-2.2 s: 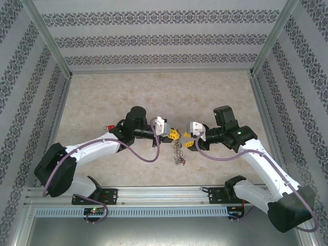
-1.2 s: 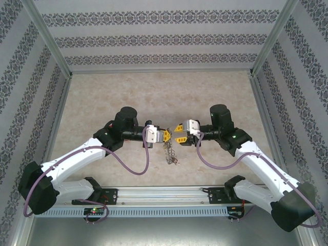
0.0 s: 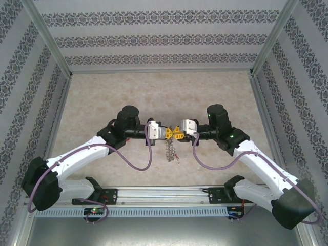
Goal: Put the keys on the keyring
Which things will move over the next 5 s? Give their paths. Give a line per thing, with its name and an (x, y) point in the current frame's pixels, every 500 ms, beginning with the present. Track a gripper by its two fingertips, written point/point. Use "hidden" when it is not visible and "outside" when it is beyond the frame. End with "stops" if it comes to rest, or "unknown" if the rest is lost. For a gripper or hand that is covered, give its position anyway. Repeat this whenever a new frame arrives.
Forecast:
metal disc keyring with tags: (171, 143) (172, 143) (172, 141) (170, 143) (174, 144) (176, 142) (177, 142) stops
key with red tag: hidden hidden hidden hidden (109, 128) hidden (109, 128) (109, 128) (115, 128) stops
robot's left gripper: (172, 134)/(172, 135) (173, 126)/(173, 133) (171, 123)/(172, 130) (145, 107)/(155, 121) (113, 127)/(128, 123) (114, 134)/(122, 130) (95, 126)/(104, 120) (103, 126)/(111, 124) (112, 129)/(115, 129) stops
robot's right gripper: (173, 136)/(173, 133) (173, 133)/(173, 133) (173, 130)/(173, 130) (173, 133)/(173, 133) (175, 134)/(175, 134) (175, 135)/(175, 134) (177, 134)/(177, 134) (178, 135)/(178, 135) stops

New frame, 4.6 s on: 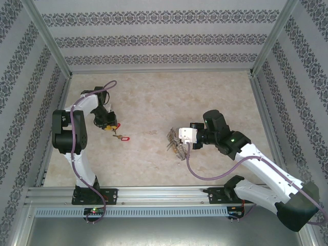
metal disc keyring with tags: (178, 143) (178, 143) (179, 143) (179, 142) (179, 142) (179, 142) (179, 143) (178, 141) (174, 139) (173, 138) (174, 136)
key with red tag: (116, 128) (117, 128) (117, 129) (118, 130) (118, 129) (118, 129) (120, 126) (133, 109) (153, 104) (160, 112) (164, 117)
robot's left gripper: (111, 129)/(115, 128) (109, 129)/(115, 128) (115, 130)/(119, 129) (114, 131)/(117, 130) (115, 130)/(118, 129) (115, 131)/(116, 131) (117, 129)/(118, 129) (131, 103)/(131, 103) (153, 100)/(153, 100) (161, 111)/(161, 111) (154, 109)/(154, 109)
robot's right gripper: (180, 135)/(180, 135) (180, 135)/(180, 135) (180, 135)/(180, 135) (180, 135)/(180, 135) (180, 135)/(180, 135) (180, 135)/(180, 135) (180, 135)/(180, 135) (178, 132)/(178, 132) (174, 130)/(174, 130) (173, 129)/(173, 129) (177, 127)/(177, 127)

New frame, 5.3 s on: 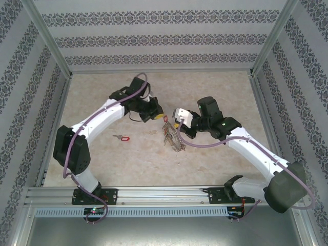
key with red tag: (165, 118) (169, 117) (171, 117) (172, 117) (172, 119) (172, 121) (172, 121) (173, 120) stops
robot's left gripper: (163, 115)/(163, 115) (169, 114)/(169, 114) (167, 114)/(168, 114) (170, 115)/(170, 115) (171, 116)/(171, 116) (171, 118)/(171, 118) (170, 119)/(171, 119) (171, 117)/(172, 116) (171, 117)/(171, 117) (170, 119)/(170, 119) (170, 121)/(170, 121)

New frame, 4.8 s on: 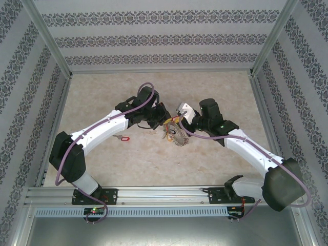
metal disc keyring with tags: (177, 132) (177, 134) (177, 135) (178, 134) (177, 134) (178, 135) (183, 137) (188, 138) stops
key with red tag: (174, 119) (175, 120) (175, 120) (176, 120) (177, 122) (179, 123) (191, 126) (203, 130) hidden hidden hidden
robot's left gripper: (170, 119)/(170, 119) (170, 122)/(170, 122) (171, 124)/(171, 123) (167, 126)/(171, 123) (160, 118)/(165, 114) (168, 115)/(172, 117) (167, 122)/(171, 124) (168, 122)/(172, 124) (166, 122)/(170, 124) (162, 124)/(166, 126) (161, 123)/(166, 125)
robot's right gripper: (176, 121)/(176, 121) (178, 122)/(178, 122) (179, 123)/(179, 123) (180, 122)/(180, 122) (179, 123)/(179, 123) (178, 122)/(179, 122) (186, 118)/(187, 118) (211, 117)/(216, 118) (202, 131)/(207, 127) (198, 135)/(202, 132) (200, 135)/(202, 133)

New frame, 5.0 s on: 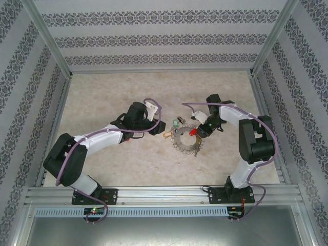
metal disc keyring with tags: (187, 139) (188, 139) (189, 138) (189, 139) (186, 140) (180, 142) (174, 143) (170, 141) stops
key with red tag: hidden hidden hidden hidden hidden (188, 150) (185, 151) (181, 149) (177, 150) (175, 150) (174, 150)
robot's left gripper: (161, 123)/(166, 125) (161, 123)/(166, 125) (161, 123)/(166, 125) (161, 124)/(165, 126) (161, 123)/(165, 125) (160, 114)/(165, 116) (167, 115)/(171, 119) (169, 123)/(173, 127) (172, 125)/(172, 125) (166, 124)/(168, 126) (160, 133)/(163, 136)
robot's right gripper: (200, 135)/(202, 133) (201, 135)/(203, 132) (204, 131)/(208, 127) (202, 135)/(205, 133) (199, 133)/(199, 133) (187, 131)/(187, 131) (181, 133)/(181, 133) (175, 131)/(175, 131) (173, 130)/(173, 130) stops

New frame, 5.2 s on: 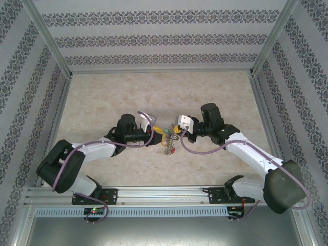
metal disc keyring with tags: (170, 140) (170, 140) (170, 140) (170, 140) (171, 143) (173, 147) (175, 151) stops
key with red tag: (173, 150) (173, 150) (173, 151) (173, 151) (178, 151) (185, 151) (192, 151) stops
robot's left gripper: (162, 131)/(165, 136) (168, 126)/(170, 132) (170, 129)/(171, 133) (170, 130)/(171, 134) (172, 131)/(173, 133) (172, 134)/(172, 134) (170, 133)/(170, 133) (160, 129)/(161, 132) (147, 126)/(151, 129) (146, 129)/(150, 132) (146, 131)/(151, 134)
robot's right gripper: (174, 130)/(174, 130) (174, 131)/(174, 131) (173, 132)/(173, 132) (173, 132)/(173, 132) (173, 132)/(173, 132) (175, 134)/(175, 133) (185, 134)/(187, 128) (197, 133)/(200, 127) (189, 144)/(191, 140) (189, 150)/(190, 146) (190, 145)/(190, 145)

